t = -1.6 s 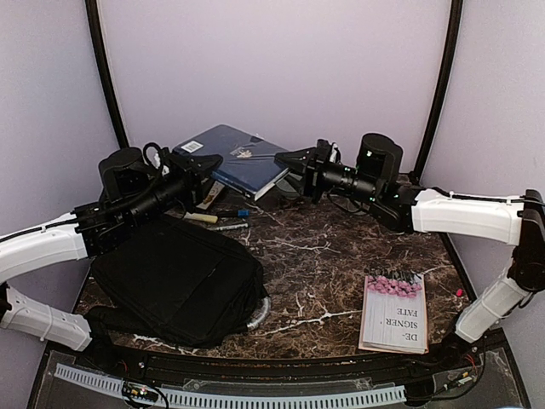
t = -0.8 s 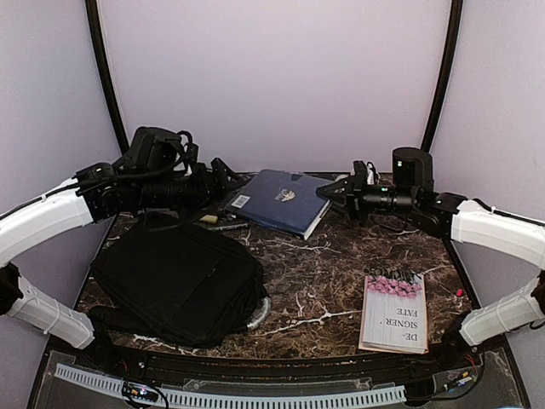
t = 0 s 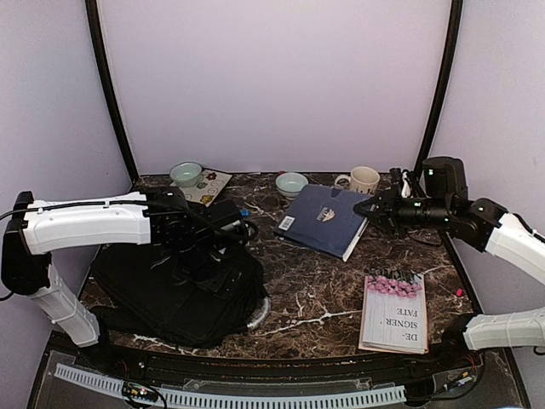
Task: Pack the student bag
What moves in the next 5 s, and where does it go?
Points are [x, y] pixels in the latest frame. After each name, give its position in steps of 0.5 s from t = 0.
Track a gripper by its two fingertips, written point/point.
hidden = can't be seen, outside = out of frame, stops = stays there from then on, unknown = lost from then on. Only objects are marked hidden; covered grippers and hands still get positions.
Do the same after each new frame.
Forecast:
dark blue hardcover book: [324, 220] [330, 228] [335, 236] [330, 245] [320, 245] [319, 254] [306, 253] [294, 254] [286, 262] [268, 281] hidden
black backpack: [179, 280] [179, 281] [179, 282] [201, 271] [215, 262] [233, 257] [242, 256] [250, 254] [248, 260] [236, 273] [236, 272]
robot's left gripper: [200, 282]/[231, 296] [208, 294]/[237, 310] [219, 298]/[224, 302] [233, 260]/[234, 261] [250, 242]/[251, 242] [271, 236]/[272, 236] [279, 238]/[280, 238] [269, 230]/[270, 230] [267, 235]/[268, 234] [258, 246]/[259, 245] [261, 228]/[262, 227]
robot's right gripper: [356, 209]/[358, 213] [360, 224]/[363, 228] [366, 225]/[369, 229] [360, 233]/[363, 237] [354, 233]/[356, 237] [353, 241]/[355, 246] [341, 244]/[343, 249] [326, 237]/[329, 242] [319, 229]/[328, 244] [322, 221]/[329, 233] [320, 227]/[328, 238]

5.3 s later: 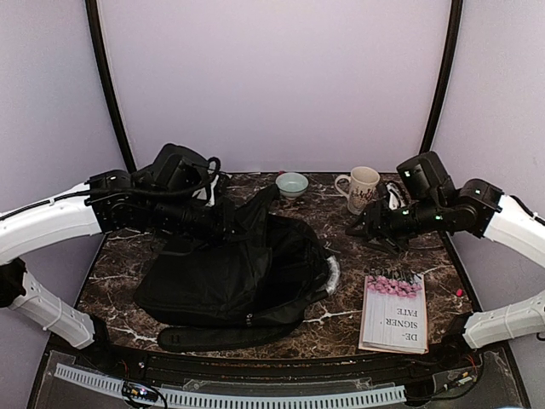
white and pink Designer Fate book: [394, 312] [394, 312] [394, 312] [392, 311] [386, 308] [370, 298] [356, 289] [352, 284] [350, 281] [348, 279] [346, 277]
black backpack: [237, 272] [226, 281] stops
robot's left gripper: [249, 235]/[250, 235] [256, 258]/[257, 258] [259, 261]/[260, 261] [260, 262]/[261, 262] [260, 262]/[261, 262] [264, 265]/[265, 265] [259, 266]/[261, 265] [263, 268]/[265, 268] [263, 268]/[264, 267] [267, 269]/[268, 269] [268, 269]/[269, 269]
robot's right gripper: [347, 232]/[361, 242] [388, 269]/[420, 280] [387, 294]/[421, 306] [394, 296]/[428, 307] [386, 285]/[414, 303] [349, 260]/[378, 271] [376, 269]/[405, 287] [377, 307]/[402, 327] [366, 301]/[377, 316] [376, 290]/[401, 307] [369, 287]/[394, 300]

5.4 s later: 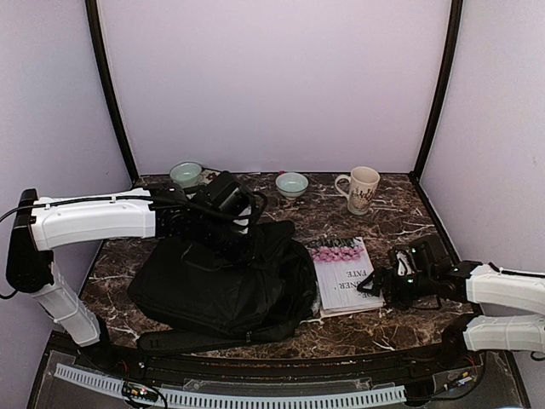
white and pink Designer Fate book: [344, 276] [338, 270] [334, 264] [324, 256] [317, 249] [323, 250] [329, 251] stops
robot's right gripper: [359, 288]/[379, 300] [355, 290]/[366, 308] [357, 277]/[360, 292] [329, 268]/[336, 282] [326, 265]/[344, 279] [344, 259]/[371, 276] [341, 260]/[370, 265] [329, 301]/[355, 268] [328, 303]/[344, 268] [326, 291]/[343, 261] [327, 277]/[337, 261]

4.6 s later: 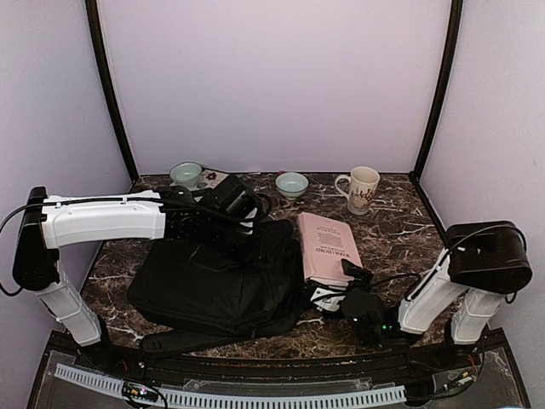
white and pink Designer Fate book: [330, 251] [332, 247] [336, 235] [339, 204] [347, 209] [357, 215] [356, 244] [343, 263] [328, 248] [316, 234] [298, 241]
black backpack: [221, 281] [221, 281] [221, 281] [222, 280] [224, 278] [230, 272] [235, 269] [244, 269] [268, 261] [295, 249] [300, 256]
robot's left gripper: [270, 267]/[271, 267] [269, 268]/[271, 267] [270, 267]/[271, 267] [269, 265]/[270, 265] [267, 261]/[269, 261] [269, 247]/[270, 247] [278, 241]/[279, 240] [294, 249]/[295, 249] [299, 230]/[300, 230] [314, 190]/[315, 190] [322, 203]/[323, 203]
robot's right gripper: [326, 289]/[343, 260] [327, 275]/[335, 263] [338, 254]/[339, 253] [350, 220]/[352, 218] [362, 216]/[364, 215] [379, 175]/[381, 175] [385, 222]/[387, 222] [366, 237]/[367, 238] [353, 228]/[354, 230] [335, 206]/[336, 208] [313, 221]/[321, 230]

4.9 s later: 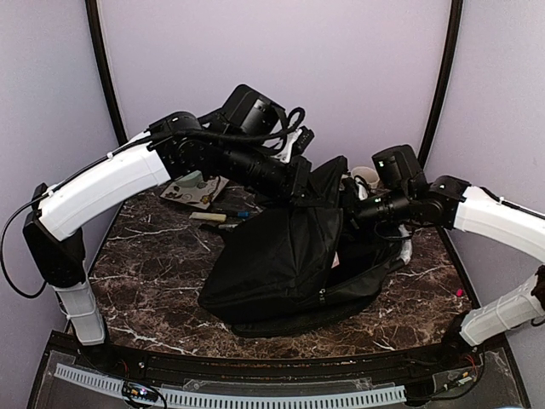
black backpack: [300, 256] [302, 254] [297, 245] [289, 236] [286, 233] [285, 233] [285, 233] [285, 234] [286, 238] [287, 250] [288, 263]
robot's left gripper: [321, 203]/[323, 202] [313, 193]/[315, 193] [308, 180]/[309, 180] [300, 171]/[301, 170] [298, 167]/[299, 166] [298, 167]/[299, 166] [300, 167]/[301, 166] [302, 169]/[303, 168] [301, 171]/[302, 169] [289, 175]/[309, 160] [286, 212]/[315, 242]
robot's right gripper: [317, 226]/[319, 229] [329, 200]/[354, 219] [411, 190]/[413, 189] [364, 243]/[369, 237] [338, 263]/[348, 256] [333, 249]/[344, 242] [328, 248]/[337, 242] [331, 243]/[336, 240] [335, 243]/[335, 243] [336, 262]/[337, 262] [339, 252]/[339, 252]

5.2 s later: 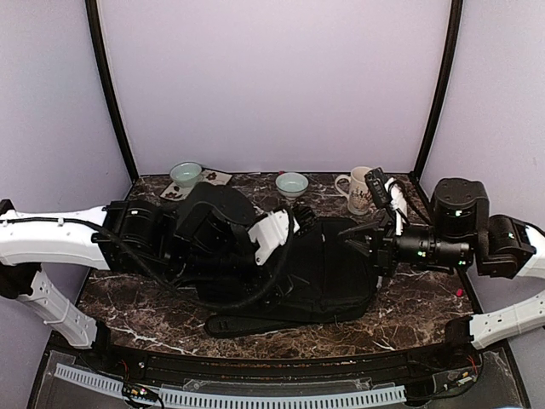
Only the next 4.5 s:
robot's left gripper: [284, 243]/[305, 285] [284, 283]/[292, 325] [294, 288]/[298, 330] [284, 266]/[298, 310] [261, 250]/[279, 293] [257, 249]/[275, 293] [265, 256]/[279, 301] [271, 257]/[284, 302] [273, 262]/[286, 306] [272, 272]/[282, 318]
robot's right gripper: [339, 237]/[339, 237] [373, 248]/[387, 245] [358, 300]/[378, 294] [331, 339]/[353, 328] [315, 334]/[337, 328] [318, 338]/[339, 332] [321, 331]/[349, 326] [318, 327]/[339, 322] [327, 321]/[338, 318] [328, 315]/[329, 315]

